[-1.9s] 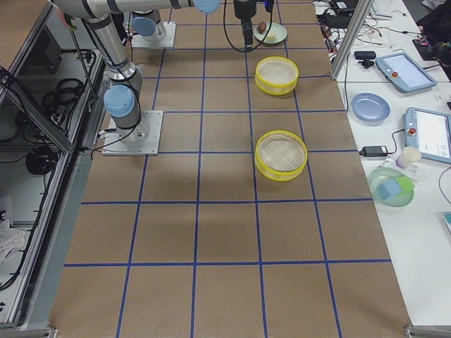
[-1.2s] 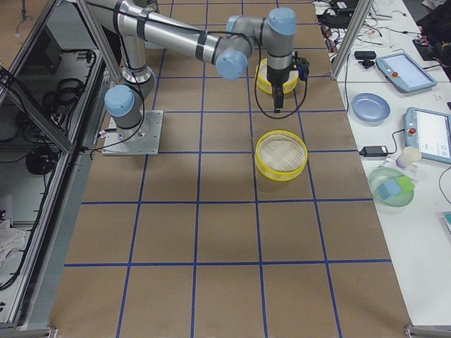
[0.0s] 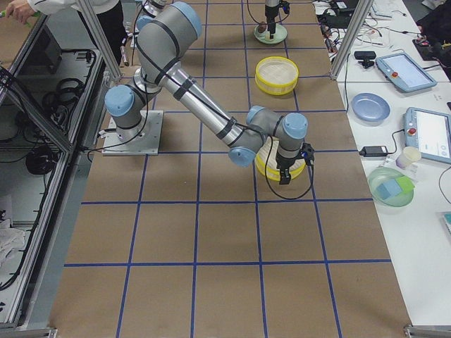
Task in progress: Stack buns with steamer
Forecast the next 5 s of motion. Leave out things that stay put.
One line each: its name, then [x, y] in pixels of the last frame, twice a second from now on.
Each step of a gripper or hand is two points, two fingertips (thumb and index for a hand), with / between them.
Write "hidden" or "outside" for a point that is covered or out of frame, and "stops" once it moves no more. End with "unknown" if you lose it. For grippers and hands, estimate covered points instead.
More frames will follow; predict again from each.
yellow steamer tray: [281, 155] [280, 156] [280, 150] [280, 136] [277, 116] [274, 96] [273, 79] [274, 70] [277, 67] stops
white bun: [271, 36] [273, 35] [276, 34] [280, 34] hidden hidden hidden hidden hidden hidden hidden
human hand: [30, 17]/[23, 23] [27, 19]/[19, 25] [38, 13]/[31, 18] [51, 5]/[46, 8] [42, 7]/[36, 12] [32, 9]/[26, 15] outside outside [65, 3]/[57, 4] [85, 5]/[78, 6] [115, 7]/[108, 8]
robot's left gripper: [269, 31]/[271, 38] [272, 33]/[273, 36] [279, 28]/[279, 29] [282, 40]/[283, 40] [276, 58]/[277, 58] [273, 58]/[279, 60] [274, 51]/[282, 53] [279, 27]/[286, 31] [274, 11]/[278, 18] [264, 17]/[266, 26] [262, 26]/[262, 32]
robot's right gripper: [279, 168]/[282, 185] [284, 176]/[284, 180] [288, 172]/[288, 173] [286, 151]/[286, 153] [280, 127]/[280, 128] [273, 103]/[273, 104] [271, 88]/[270, 89] [270, 80]/[269, 81] [273, 76]/[273, 77] stops

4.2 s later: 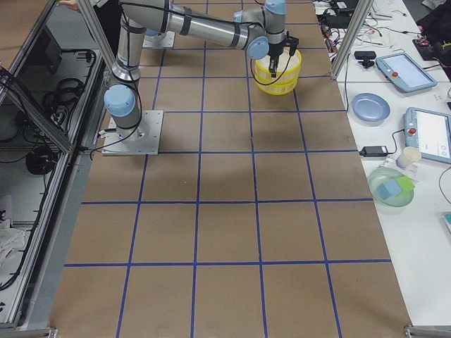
brown bun: hidden hidden hidden hidden hidden hidden hidden [272, 35] [270, 45] [269, 54] [269, 54]
human hand: [65, 3]/[57, 4] [95, 5]/[87, 6] [122, 9]/[115, 9] [108, 24]/[102, 27] [94, 40]/[90, 44] outside outside outside outside outside outside
robot's left gripper: [271, 11]/[274, 19] [263, 21]/[264, 30] [262, 26]/[263, 32] [266, 25]/[266, 26] [270, 17]/[270, 19] [272, 15]/[273, 15] [274, 23]/[275, 24] [272, 38]/[273, 39] [271, 44]/[276, 45] [270, 40]/[280, 41] [273, 17]/[279, 21]
robot's right gripper: [274, 76]/[274, 77] [276, 79]/[275, 80] [274, 78]/[273, 79] [273, 79]/[272, 80] [272, 75]/[269, 83] [270, 58]/[269, 70] [248, 34]/[250, 47] [236, 30]/[241, 42] [243, 34]/[248, 47] [237, 41]/[241, 55] [237, 40]/[239, 54]

